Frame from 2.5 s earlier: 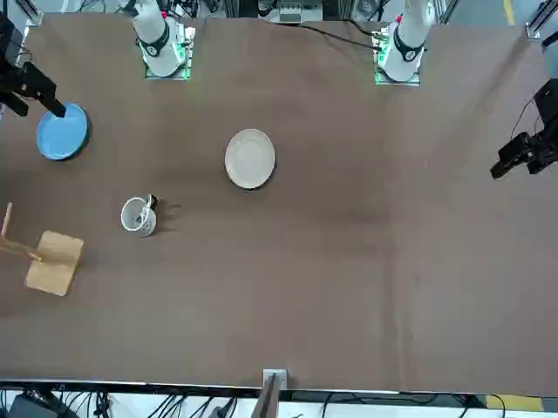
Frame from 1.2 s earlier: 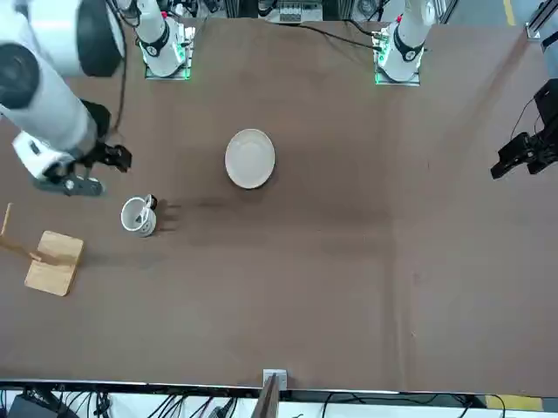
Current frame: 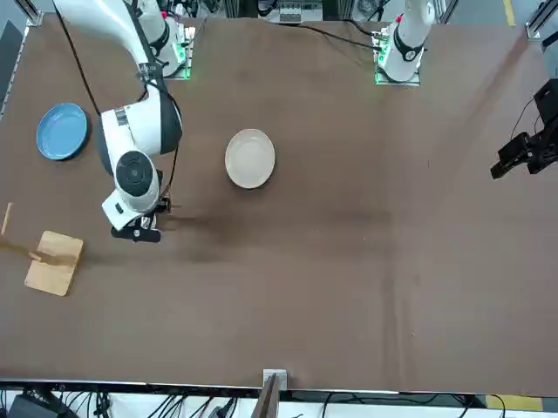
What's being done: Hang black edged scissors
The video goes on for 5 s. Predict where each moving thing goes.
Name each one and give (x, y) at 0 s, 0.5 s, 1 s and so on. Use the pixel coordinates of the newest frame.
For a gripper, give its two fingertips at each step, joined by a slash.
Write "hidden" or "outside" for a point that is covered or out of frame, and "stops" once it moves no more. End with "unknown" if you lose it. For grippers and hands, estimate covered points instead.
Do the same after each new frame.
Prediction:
left gripper: (162, 212)/(136, 209) (161, 210)/(139, 206) (158, 209)/(142, 206) (152, 208)/(146, 206) (151, 207)/(146, 206) (151, 207)/(146, 206) (149, 207)/(145, 205) (146, 206)/(141, 204) (138, 202)/(133, 201) (116, 201)/(112, 200) (76, 204)/(73, 206)

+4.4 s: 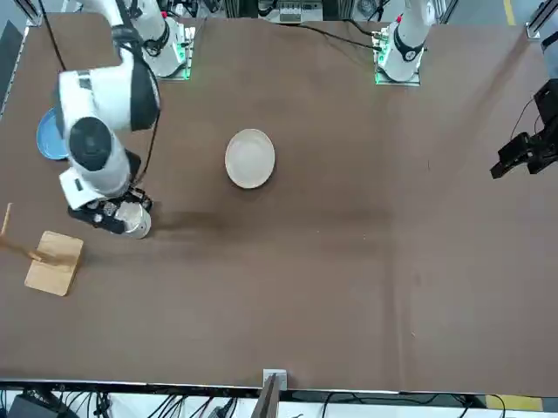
black edged scissors: hidden hidden (37, 219) (26, 227) (18, 235) (16, 239) (9, 242) (6, 238) (4, 231) stops
left gripper: (126, 200)/(122, 199) (86, 203)/(82, 204) (46, 206)/(43, 210) (28, 215)/(25, 219) (15, 223)/(11, 227) (13, 227)/(9, 232) (5, 227)/(2, 232) outside outside outside outside

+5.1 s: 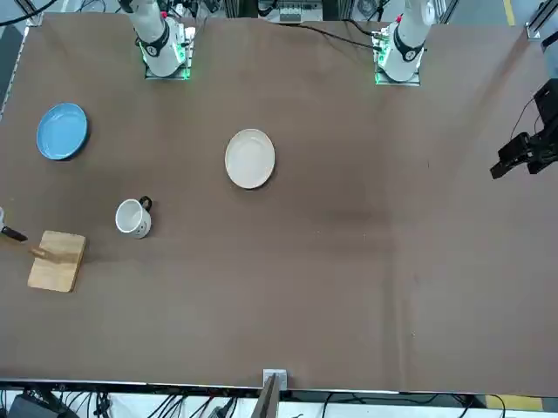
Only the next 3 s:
black edged scissors: (2, 228) (7, 239) stops
left gripper: outside outside outside (15, 187)/(1, 193) (34, 166)/(3, 164) (57, 141)/(18, 136) (71, 126)/(33, 124)

